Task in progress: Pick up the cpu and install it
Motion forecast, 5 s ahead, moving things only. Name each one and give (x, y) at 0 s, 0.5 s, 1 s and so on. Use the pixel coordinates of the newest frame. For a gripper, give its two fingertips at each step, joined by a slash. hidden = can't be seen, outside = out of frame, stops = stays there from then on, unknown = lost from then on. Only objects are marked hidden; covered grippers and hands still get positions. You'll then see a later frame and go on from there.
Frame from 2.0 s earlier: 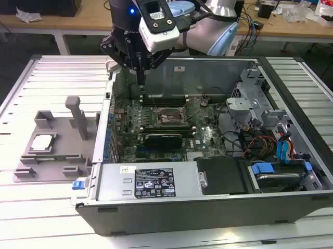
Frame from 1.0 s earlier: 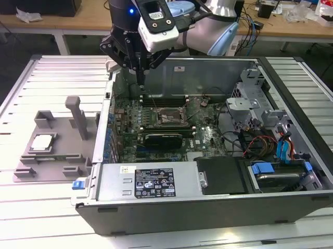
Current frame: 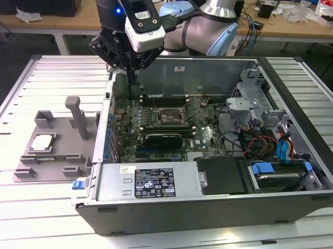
gripper: (135, 86)/(134, 86) (131, 86)/(130, 86) (128, 86)/(127, 86) (125, 86)/(125, 86) (121, 86)/(121, 86) (119, 86)/(119, 86) (116, 86)/(116, 86) (109, 86)/(109, 86) (102, 86)/(102, 86) (94, 86)/(94, 86) (88, 86)/(88, 86)

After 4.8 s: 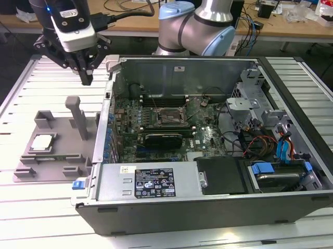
gripper: (90, 86)/(90, 86) (85, 87)/(85, 87) (74, 87)/(74, 87) (67, 89)/(66, 89) (63, 91)/(63, 91) (58, 92)/(58, 92) (52, 93)/(52, 93) (47, 94)/(47, 94) (45, 97)/(45, 97) (45, 100)/(45, 100) (44, 104)/(44, 104)

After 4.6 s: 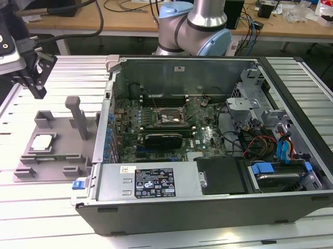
gripper: (45, 101)/(44, 101) (44, 105)/(44, 105) (45, 108)/(45, 108) (45, 111)/(45, 111) (45, 112)/(45, 112) (45, 113)/(45, 113) (46, 113)/(45, 113) (43, 114)/(43, 114) (40, 116)/(40, 116) (37, 118)/(36, 118) (35, 118)/(34, 118)

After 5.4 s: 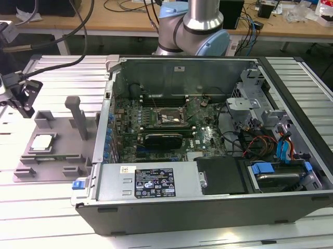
gripper: (33, 119)/(33, 119) (32, 121)/(32, 121) (34, 126)/(34, 126) (35, 130)/(35, 130) (37, 132)/(37, 132) (39, 136)/(39, 136) (41, 138)/(40, 138) (41, 139)/(41, 139) (46, 139)/(36, 139) (51, 138)/(31, 139) (52, 140)/(32, 141)

